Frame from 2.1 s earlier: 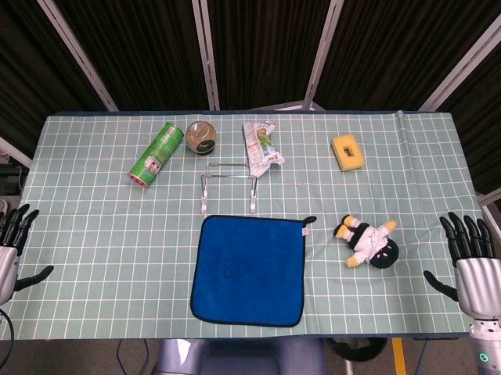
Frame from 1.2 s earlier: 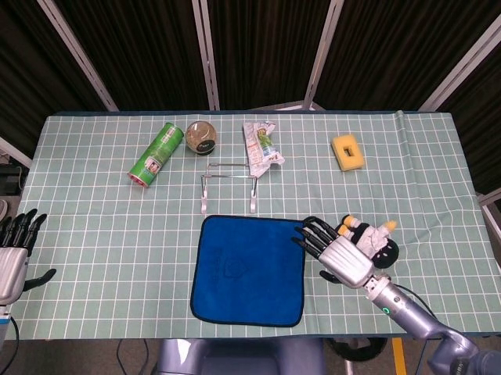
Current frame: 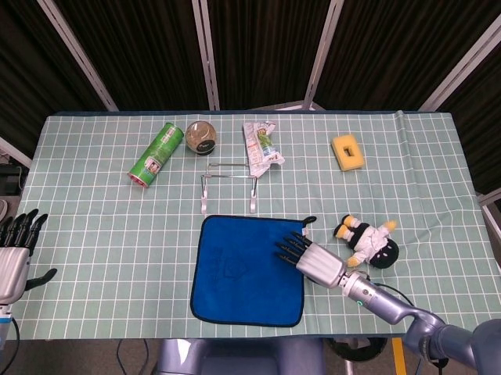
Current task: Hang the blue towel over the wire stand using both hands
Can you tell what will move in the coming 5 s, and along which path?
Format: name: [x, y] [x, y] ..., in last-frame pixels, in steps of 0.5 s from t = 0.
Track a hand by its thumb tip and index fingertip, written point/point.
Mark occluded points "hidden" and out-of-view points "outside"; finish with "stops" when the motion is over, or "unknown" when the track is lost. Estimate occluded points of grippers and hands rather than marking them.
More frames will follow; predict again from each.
left robot hand: [56, 270]/[47, 215] [56, 270]/[48, 215] [57, 270]/[49, 215] [71, 269]/[71, 217] [115, 268]/[127, 233] [163, 272]/[182, 248] [189, 272]/[210, 251] [199, 269]/[220, 249] [203, 268]/[223, 248] [207, 267]/[224, 250] [212, 265]/[226, 253]
right robot hand: [302, 273]/[276, 254] [297, 271]/[270, 250] [292, 269]/[276, 254] [289, 268]/[280, 257] [287, 267]/[280, 257] [285, 266]/[279, 258] stops

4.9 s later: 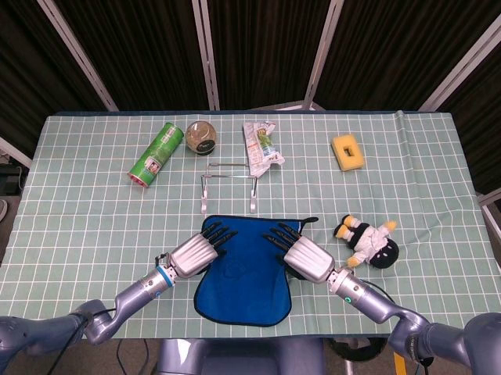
blue towel: [247, 270] [248, 269] [248, 256] [240, 218] [234, 192] [229, 185] [228, 187] [227, 187] stops
left robot hand: [211, 266]/[225, 253] [216, 261]/[227, 252] [214, 244]/[225, 234] [198, 203]/[207, 193] [184, 173]/[191, 164] [176, 168]/[182, 159] [175, 171]/[182, 162] [176, 172]/[182, 165] [175, 180]/[182, 160] [162, 186]/[165, 135] [114, 224]/[108, 168]
right robot hand: [283, 265]/[277, 257] [285, 264]/[279, 256] [287, 249]/[279, 238] [286, 208]/[280, 197] [287, 177]/[283, 166] [284, 171]/[281, 161] [281, 171]/[279, 162] [279, 171]/[277, 162] [276, 184]/[273, 158] [287, 193]/[280, 151] [352, 236]/[349, 182]

